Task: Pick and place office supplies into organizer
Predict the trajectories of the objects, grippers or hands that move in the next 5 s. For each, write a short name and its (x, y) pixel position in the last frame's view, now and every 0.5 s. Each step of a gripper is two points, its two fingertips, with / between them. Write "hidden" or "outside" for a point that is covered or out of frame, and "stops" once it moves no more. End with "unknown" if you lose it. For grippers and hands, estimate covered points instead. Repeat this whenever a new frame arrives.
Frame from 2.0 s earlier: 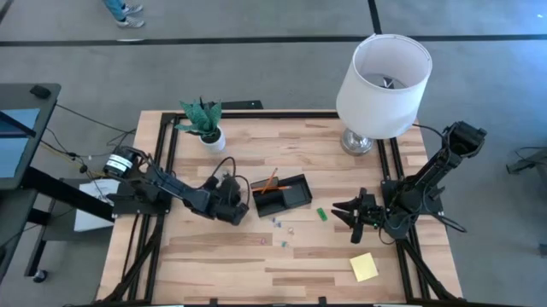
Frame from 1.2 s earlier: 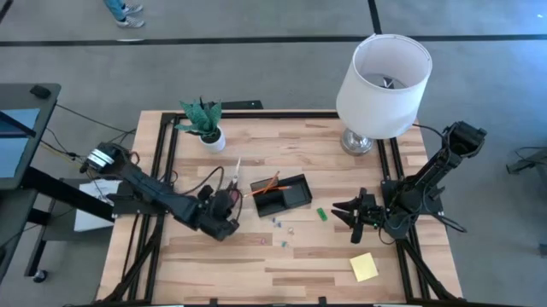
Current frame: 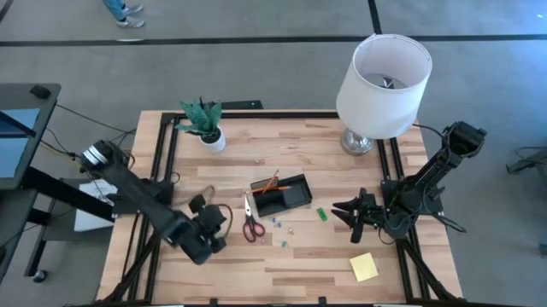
robot's left gripper: (226, 218)/(226, 218) (238, 226)/(238, 226) (241, 227)/(241, 227) (244, 229)/(244, 229) (248, 237)/(248, 244) (252, 235)/(251, 245) (254, 236)/(254, 246) (255, 233)/(256, 242) (254, 233)/(255, 234) stops
robot's right gripper: (331, 210)/(332, 205) (328, 205)/(330, 200) (321, 200)/(324, 196) (302, 206)/(303, 201) (287, 213)/(288, 207) (286, 210)/(288, 204) (286, 210)/(288, 204) (287, 212)/(288, 205) (289, 219)/(290, 212) (288, 218)/(290, 211) (286, 211)/(288, 204)

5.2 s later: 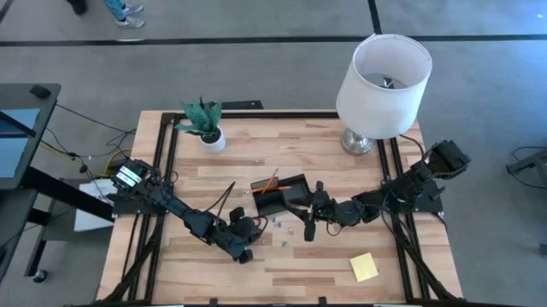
red-handled scissors: (249, 224) (249, 224) (248, 224) (248, 224) (248, 223) (248, 218) (249, 212) (260, 212) (276, 206) (287, 206) (302, 222)
robot's left gripper: (256, 233)/(256, 234) (256, 233)/(256, 234) (259, 234)/(259, 235) (259, 234)/(259, 235) (259, 234)/(259, 235) (258, 234)/(258, 235) (261, 226)/(261, 228) (268, 233)/(267, 235) (288, 218)/(288, 220) (293, 208)/(292, 208) (294, 191)/(294, 191)
robot's right gripper: (286, 207)/(287, 201) (284, 197)/(286, 192) (283, 190)/(286, 185) (283, 188)/(286, 182) (283, 188)/(286, 182) (283, 188)/(286, 183) (283, 188)/(286, 183) (285, 195)/(287, 189) (287, 205)/(288, 199) (291, 208)/(292, 201) (320, 208)/(322, 200)

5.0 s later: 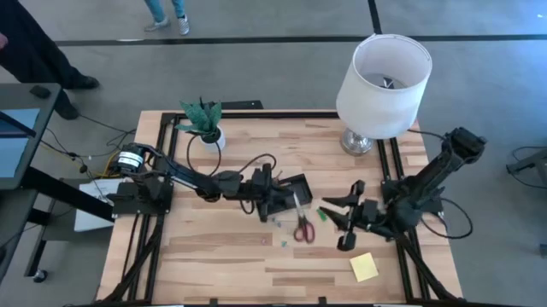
robot's left gripper: (294, 191)/(294, 191) (279, 220)/(279, 220) (269, 255)/(269, 255) (259, 253)/(259, 253) stops
robot's right gripper: (320, 208)/(322, 200) (321, 227)/(322, 220) (302, 254)/(302, 247) (287, 245)/(287, 240) (285, 249)/(284, 243) (290, 243)/(288, 237) (313, 248)/(315, 242) (312, 241)/(315, 238) (315, 234)/(318, 232) (311, 238)/(314, 234) (312, 233)/(313, 232)

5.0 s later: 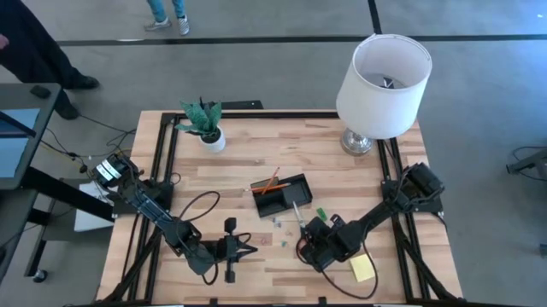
red-handled scissors: (303, 229) (299, 227) (295, 224) (287, 211) (284, 200) (278, 205) (272, 206) (271, 199) (269, 199) (269, 202) (269, 206)
robot's left gripper: (258, 250)/(258, 250) (255, 236)/(255, 236) (244, 226)/(244, 226) (238, 223)/(238, 223) (236, 221)/(236, 221) stops
robot's right gripper: (312, 233)/(313, 232) (313, 240)/(314, 239) (307, 230)/(308, 230) (299, 218)/(299, 218) (291, 204)/(292, 203) (287, 213)/(288, 213) (278, 211)/(279, 211) (281, 204)/(282, 204) (278, 201)/(279, 202) (274, 199)/(279, 200) (270, 185)/(275, 188)

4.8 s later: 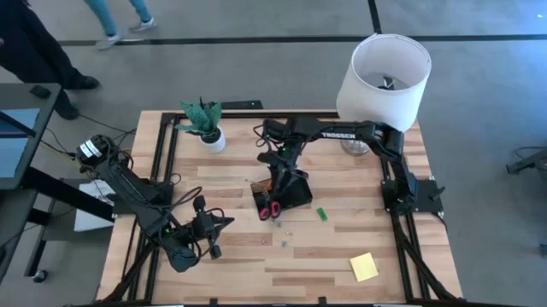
robot's left gripper: (234, 219)/(234, 219) (234, 216)/(234, 216) (234, 221)/(234, 221) (237, 232)/(237, 232) (238, 231)/(238, 231) (238, 229)/(238, 229) (251, 218)/(252, 228) (252, 208)/(256, 221) (256, 210)/(261, 223) (260, 206)/(265, 218) (261, 195)/(267, 206)
robot's right gripper: (272, 193)/(278, 195) (263, 183)/(265, 183) (283, 209)/(283, 208) (272, 227)/(272, 227) (273, 199)/(273, 199) (289, 200)/(289, 200) (294, 207)/(294, 207) stops

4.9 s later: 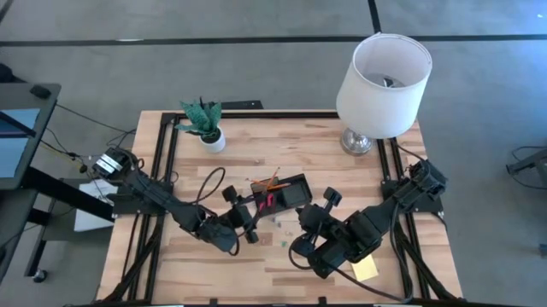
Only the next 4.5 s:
black desk organizer: (281, 195) (281, 195) (281, 195) (284, 203) (287, 209) (290, 212) (290, 215) stops
orange pencil: (272, 180) (272, 180) (272, 180) (278, 185) (281, 188) (280, 189) (283, 194) (284, 200) (282, 204) (279, 206)
orange pencil: (273, 188) (273, 188) (275, 187) (281, 193) (284, 195) (283, 193) (285, 199) (285, 205) (281, 211) (278, 213)
robot's left gripper: (261, 198)/(267, 209) (260, 190)/(267, 201) (261, 186)/(267, 195) (263, 189)/(264, 190) (262, 191)/(263, 192) (263, 197)/(263, 198) (263, 200)/(264, 201) (264, 203)/(265, 204) stops
robot's right gripper: (297, 209)/(297, 209) (298, 210)/(298, 210) (298, 211)/(298, 211) (299, 214)/(299, 214) (301, 214)/(301, 214) (292, 219)/(292, 219) (294, 212)/(294, 212) (292, 220)/(292, 220) (285, 224)/(285, 224) (284, 224)/(284, 224)

